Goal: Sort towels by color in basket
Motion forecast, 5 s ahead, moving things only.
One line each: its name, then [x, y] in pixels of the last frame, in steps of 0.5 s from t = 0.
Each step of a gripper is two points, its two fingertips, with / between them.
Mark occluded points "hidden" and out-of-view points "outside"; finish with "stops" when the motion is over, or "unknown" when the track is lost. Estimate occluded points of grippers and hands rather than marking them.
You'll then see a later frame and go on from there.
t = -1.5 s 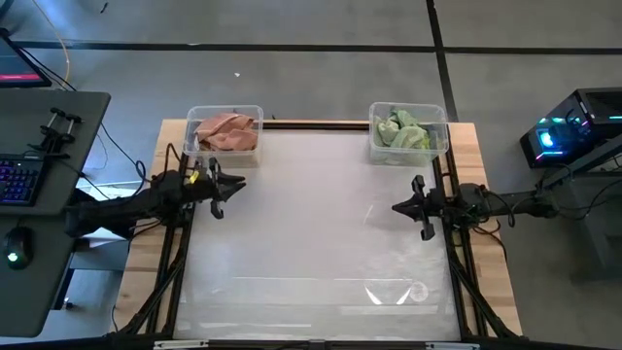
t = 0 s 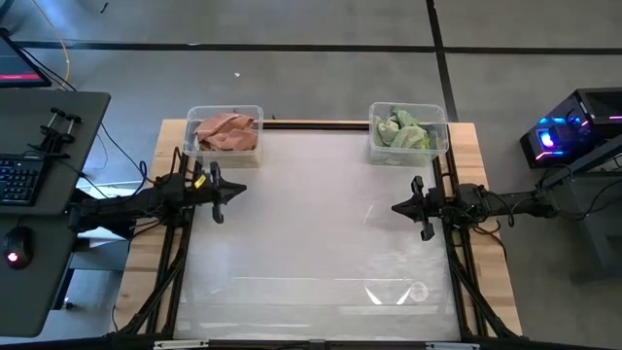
robot's left gripper: [247, 188]/[247, 188] [245, 200]/[245, 201] stops

